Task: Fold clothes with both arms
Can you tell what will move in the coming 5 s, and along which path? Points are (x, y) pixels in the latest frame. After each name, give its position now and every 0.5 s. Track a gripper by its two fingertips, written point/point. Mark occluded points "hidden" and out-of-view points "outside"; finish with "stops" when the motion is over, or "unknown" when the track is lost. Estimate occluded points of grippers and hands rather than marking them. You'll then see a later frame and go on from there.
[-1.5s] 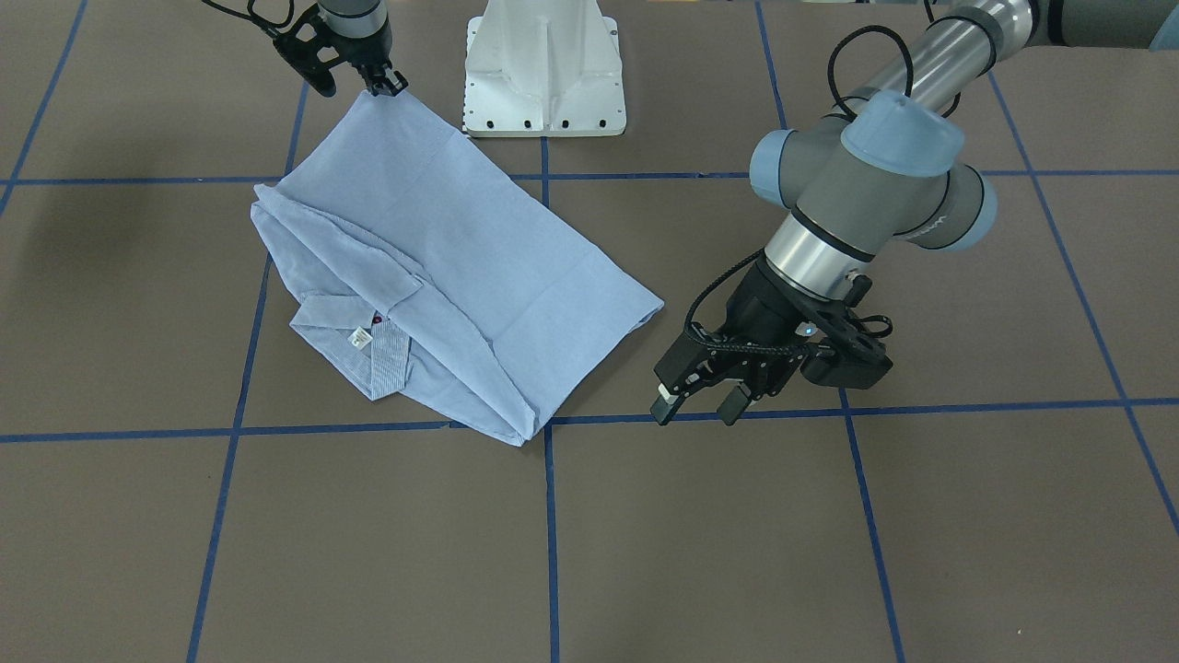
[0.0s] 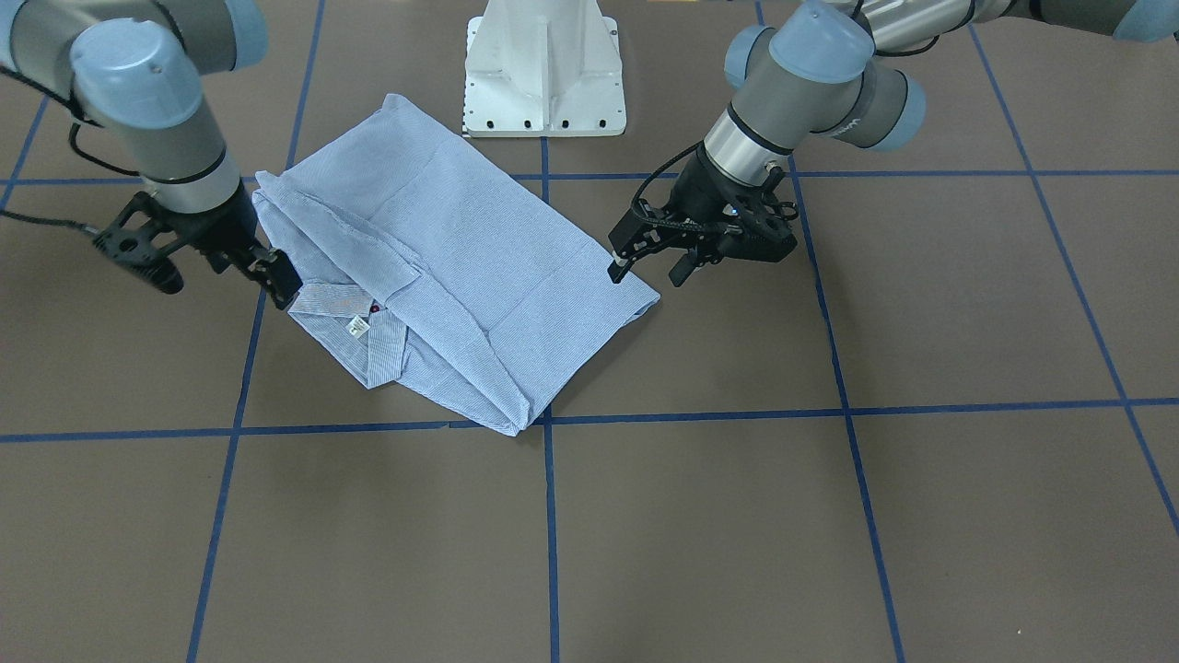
robot's left gripper: (671, 283)/(615, 278) (671, 267)/(618, 268) (698, 256)/(646, 258) (692, 261)/(643, 263) (668, 280)/(623, 284) (660, 288)/(622, 293) (641, 291)/(638, 292) (652, 300)/(652, 300) (648, 281)/(624, 288) (628, 253)/(600, 264) (613, 245)/(592, 254)
robot's right gripper: (287, 300)/(230, 267) (213, 370)/(153, 337) (173, 379)/(106, 351) (158, 377)/(86, 357) (147, 380)/(73, 361) (134, 383)/(59, 364) (124, 385)/(49, 365) (119, 386)/(44, 365) stops

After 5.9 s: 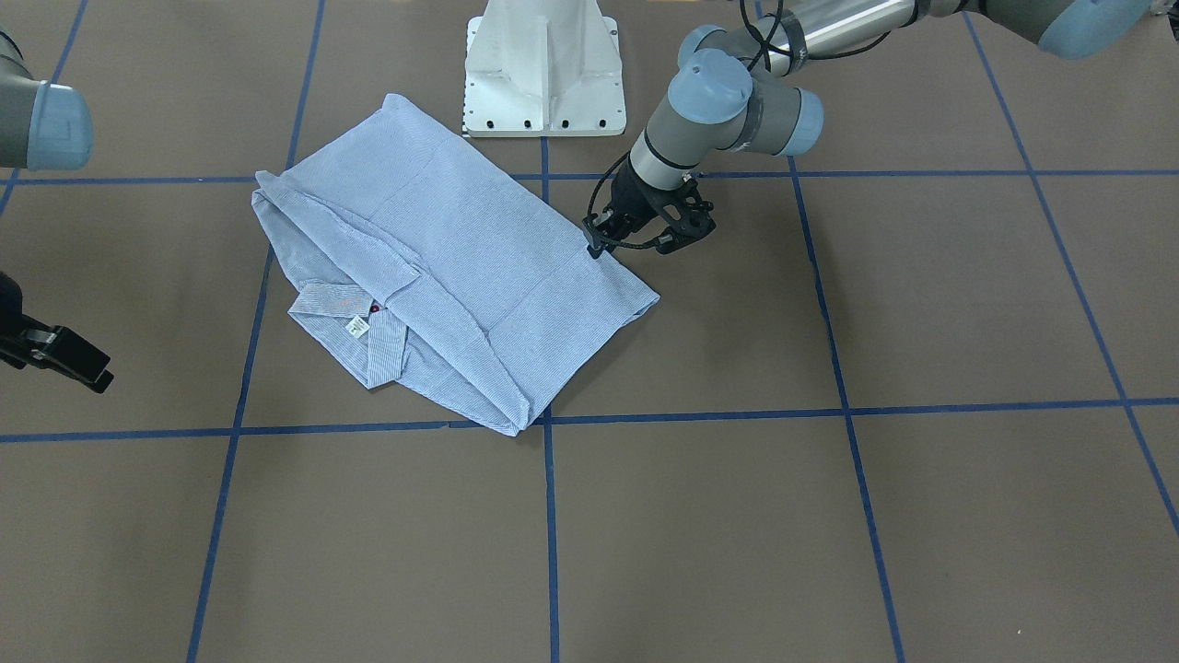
light blue striped shirt: (444, 265) (446, 267) (480, 316) (519, 371) (542, 404) stops
robot's left gripper: (605, 250)/(592, 255) (599, 258)/(598, 258) (626, 304)/(626, 304) (644, 436)/(643, 436) (683, 510)/(671, 512) (746, 419)/(685, 417) (816, 323)/(755, 303) (855, 308)/(794, 286) (873, 284)/(813, 261) stops
robot's right gripper: (104, 385)/(30, 363) (95, 383)/(21, 361) (95, 383)/(22, 361) (98, 384)/(23, 362) (140, 372)/(67, 352) (300, 339)/(229, 325) (437, 300)/(368, 295) (512, 279)/(445, 276) (530, 255)/(468, 261) (521, 242)/(462, 253) (498, 241)/(441, 252)

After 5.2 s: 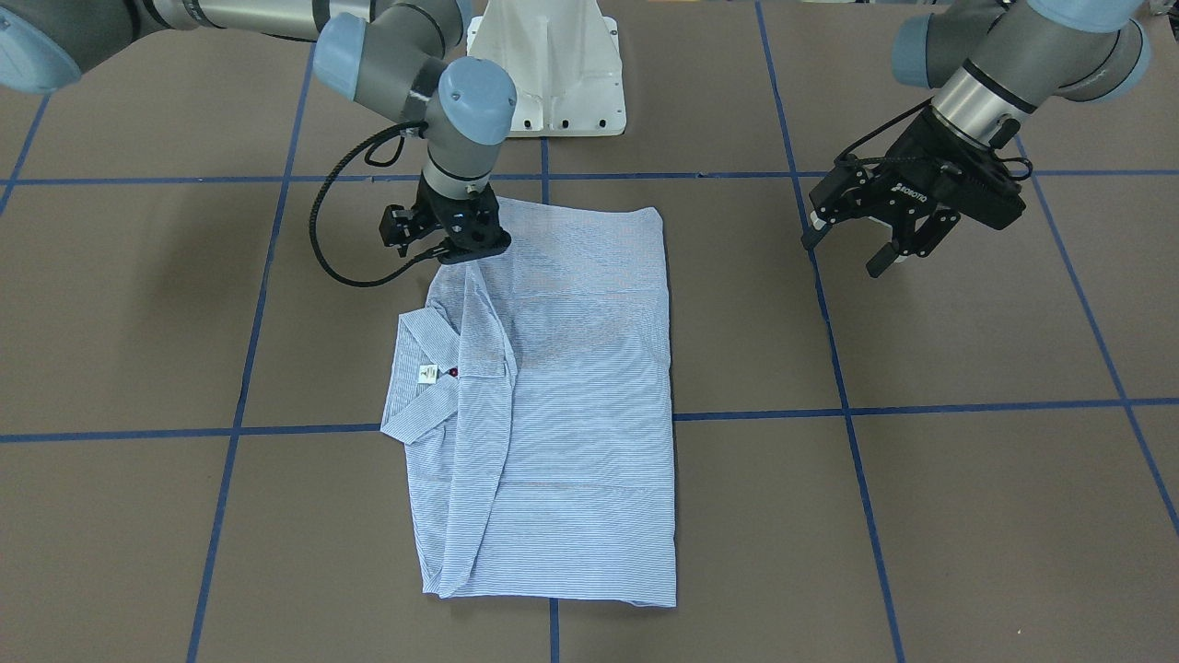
robot's left gripper: (867, 273)/(807, 248) (861, 264)/(801, 237) (859, 259)/(799, 232) (862, 257)/(802, 229) (863, 256)/(803, 228) (863, 256)/(803, 228) stops
robot's right gripper: (468, 241)/(409, 253) (411, 222)/(349, 231) (413, 239)/(348, 247) (474, 286)/(411, 298) (489, 307)/(426, 319) (513, 318)/(449, 330) (493, 322)/(432, 334) (435, 320)/(371, 333) (374, 294)/(305, 303) (387, 294)/(315, 291) (459, 275)/(404, 245)

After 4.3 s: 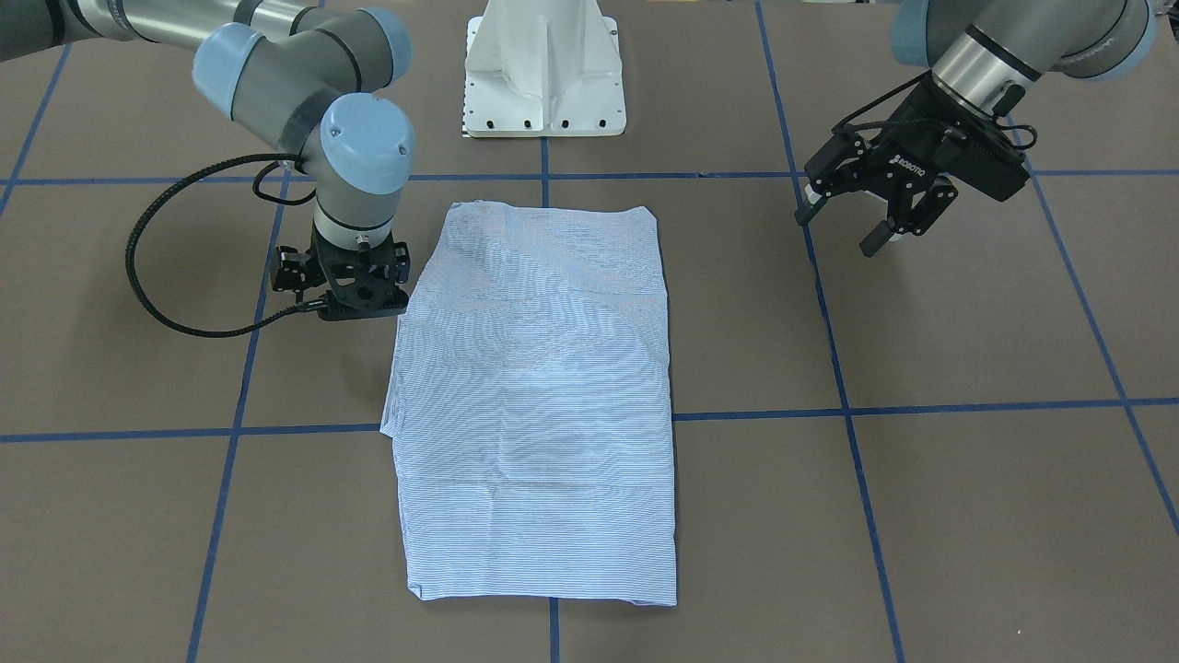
robot's left gripper: (861, 252)/(800, 223) (859, 249)/(798, 220) (854, 250)/(793, 222) (853, 250)/(792, 222) (852, 246)/(791, 217) (854, 243)/(793, 214) (858, 240)/(797, 211) (859, 238)/(798, 209) (859, 232)/(798, 202) (860, 223)/(797, 193) (857, 220)/(795, 191)
robot's right gripper: (372, 293)/(301, 300) (430, 288)/(366, 269) (478, 261)/(437, 222) (484, 248)/(465, 206) (467, 245)/(456, 205) (472, 236)/(460, 196) (474, 237)/(462, 198) (474, 240)/(462, 203) (474, 240)/(461, 206) (473, 233)/(466, 215) (472, 221)/(472, 220)

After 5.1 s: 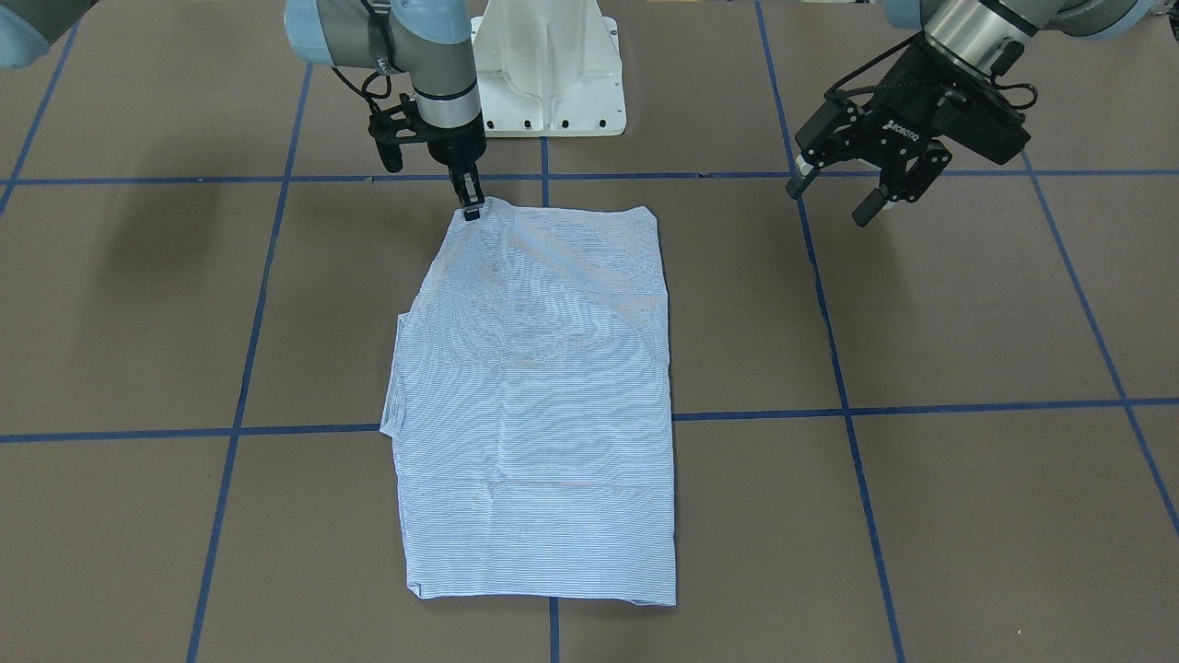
light blue striped shirt: (538, 409) (538, 408) (538, 407) (538, 406) (538, 404) (540, 392) (542, 380) (544, 399) (547, 421) (549, 440) (548, 448)
robot's left gripper: (853, 222)/(791, 195) (749, 207)/(699, 198) (676, 196)/(634, 202) (660, 222)/(621, 231) (649, 227)/(621, 235) (621, 209)/(620, 209) (614, 172)/(613, 172) (629, 257)/(628, 257) (638, 343)/(637, 344) (643, 443)/(642, 443) (667, 499)/(661, 502)
robot's right gripper: (472, 219)/(472, 218) (467, 215)/(467, 214) (461, 216)/(461, 215) (464, 213)/(463, 212) (465, 210)/(465, 209) (464, 210)/(464, 209) (446, 203)/(446, 202) (437, 265)/(436, 264) (448, 377)/(448, 376) (446, 465)/(445, 464) (442, 515)/(437, 505)

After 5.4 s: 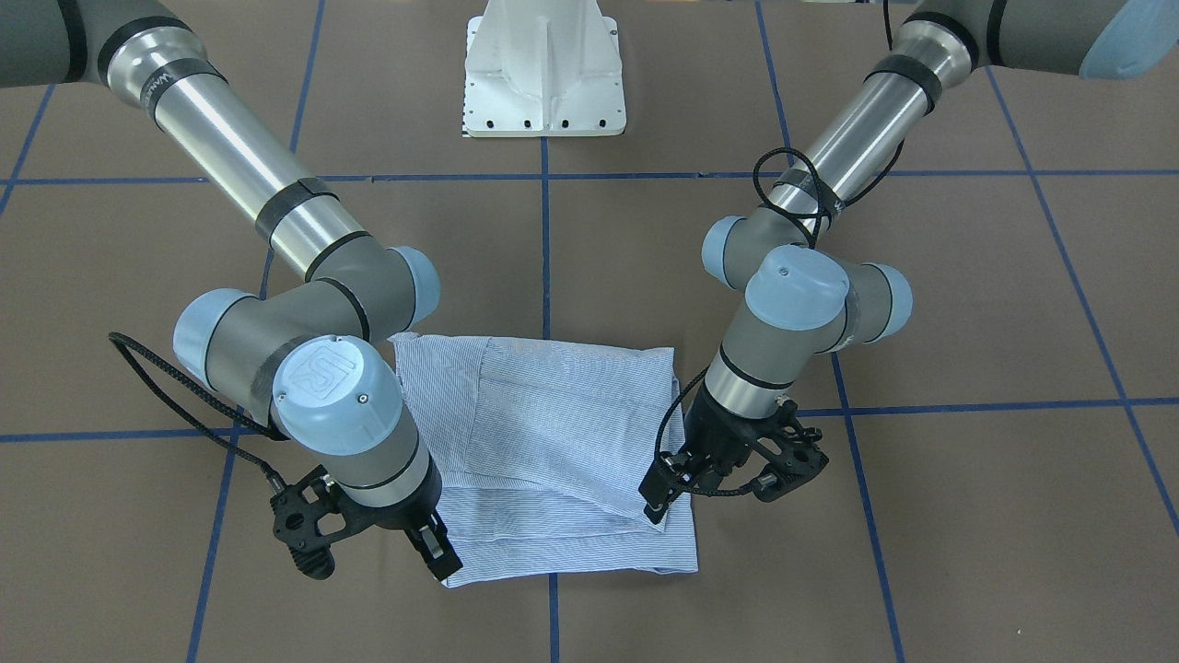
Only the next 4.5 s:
robot's left gripper: (698, 496)/(654, 516) (663, 449)/(622, 463) (623, 422)/(622, 422) (644, 383)/(644, 383) (647, 342)/(646, 342) (662, 310)/(661, 310) (766, 270)/(766, 270) (938, 275)/(937, 274) (1103, 282)/(1055, 268) outside/(1173, 264)
robot's right gripper: (447, 558)/(418, 507) (415, 570)/(377, 508) (337, 562)/(297, 505) (298, 574)/(258, 516) (287, 577)/(246, 519) (260, 556)/(220, 499) (110, 505)/(62, 459) outside outside outside

